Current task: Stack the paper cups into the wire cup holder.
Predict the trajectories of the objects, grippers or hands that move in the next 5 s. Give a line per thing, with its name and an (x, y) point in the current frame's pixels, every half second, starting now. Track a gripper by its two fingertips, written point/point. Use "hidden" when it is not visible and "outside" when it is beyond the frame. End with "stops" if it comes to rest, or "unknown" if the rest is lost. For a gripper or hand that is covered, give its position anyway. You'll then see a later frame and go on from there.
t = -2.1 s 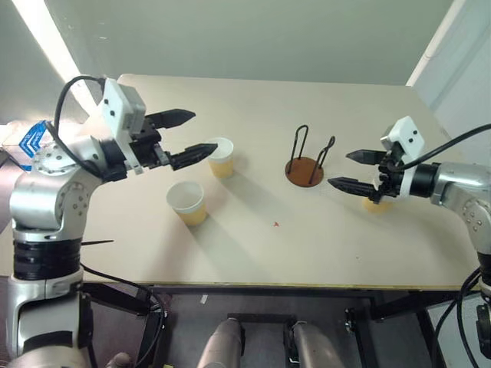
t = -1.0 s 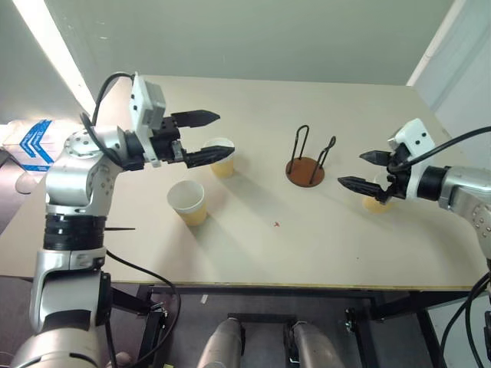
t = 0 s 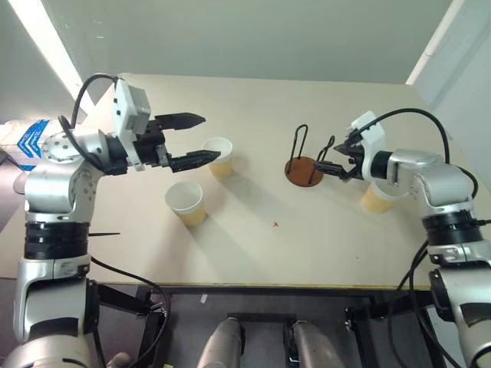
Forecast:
wire cup holder with wooden base: (307, 160) (307, 160) (312, 163) (282, 202) (277, 209) stops
yellow paper cup: (383, 192) (383, 192) (383, 192) (383, 192) (383, 192) (383, 192) (383, 192) (383, 192) (380, 191) (355, 180) (295, 160)
left gripper: (206, 120)/(221, 153) (204, 120)/(220, 153) (208, 128)/(222, 159) (231, 162)/(234, 198) (232, 169)/(234, 206) (230, 167)/(234, 203) (228, 149)/(237, 184) (229, 138)/(241, 174) (229, 139)/(240, 175) (226, 142)/(236, 180) (218, 139)/(230, 174)
right gripper: (333, 148)/(313, 165) (312, 150)/(301, 158) (318, 157)/(316, 162) (291, 196)/(289, 201) (290, 204)/(288, 213) (324, 195)/(317, 222) (373, 154)/(361, 186) (376, 182)/(370, 210) (376, 187)/(370, 208) (351, 185)/(347, 193) (294, 172)/(292, 181)

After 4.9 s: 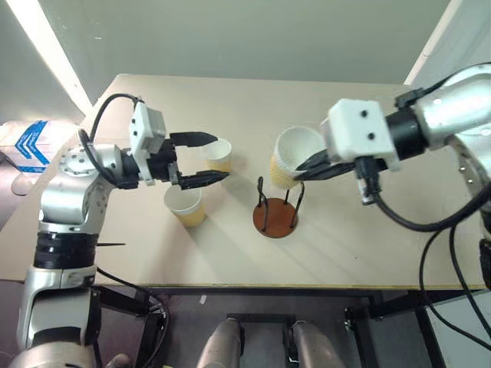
yellow paper cup: (297, 157) (287, 171) (281, 188) (277, 200) (277, 200) (277, 200) (277, 200) (277, 200) (277, 200) (280, 200) (283, 200)
yellow paper cup: (186, 203) (186, 203) (186, 203) (186, 203) (183, 205) (183, 205) (184, 204) (187, 200) (203, 165) (240, 145) (273, 158)
left gripper: (218, 139)/(229, 174) (220, 138)/(231, 174) (221, 142)/(232, 178) (213, 154)/(224, 191) (196, 182)/(201, 222) (182, 184)/(186, 221) (177, 195)/(182, 227) (190, 206)/(193, 216) (203, 170)/(210, 179) (235, 146)/(242, 158) (268, 158)/(273, 171)
right gripper: (295, 169)/(293, 179) (288, 181)/(287, 189) (285, 179)/(287, 195) (302, 148)/(303, 180) (329, 153)/(325, 183) (326, 158)/(324, 190) (325, 160)/(323, 194) (325, 158)/(322, 193) (331, 164)/(328, 199) (339, 164)/(333, 201) (352, 152)/(339, 187)

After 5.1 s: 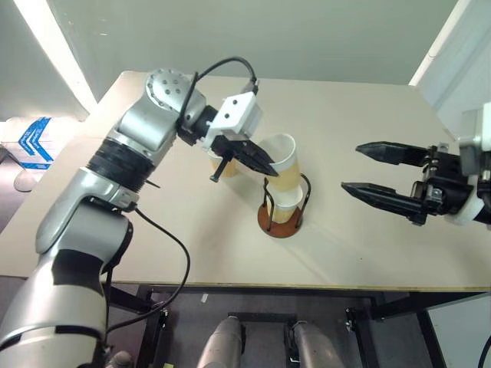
yellow paper cup: (279, 163) (285, 179) (288, 194) (288, 197) stops
yellow paper cup: (224, 157) (226, 157) (226, 157) (226, 157) (226, 157) (226, 157) (227, 157) (231, 153) (249, 148) (276, 152) (284, 166)
left gripper: (275, 163)/(278, 176) (287, 168)/(283, 188) (301, 160)/(283, 197) (282, 153)/(268, 189) (235, 139)/(231, 172) (232, 145)/(227, 175) (233, 151)/(229, 173) (232, 160)/(232, 167) (245, 153)/(250, 165) (265, 150)/(272, 169) (277, 164)/(280, 181)
right gripper: (355, 149)/(341, 184) (358, 150)/(343, 185) (359, 151)/(345, 186) (355, 151)/(341, 185) (344, 151)/(332, 186) (344, 151)/(333, 185) (344, 152)/(334, 187) (346, 156)/(336, 190) (352, 162)/(342, 197) (347, 175)/(338, 214) (350, 174)/(340, 212)

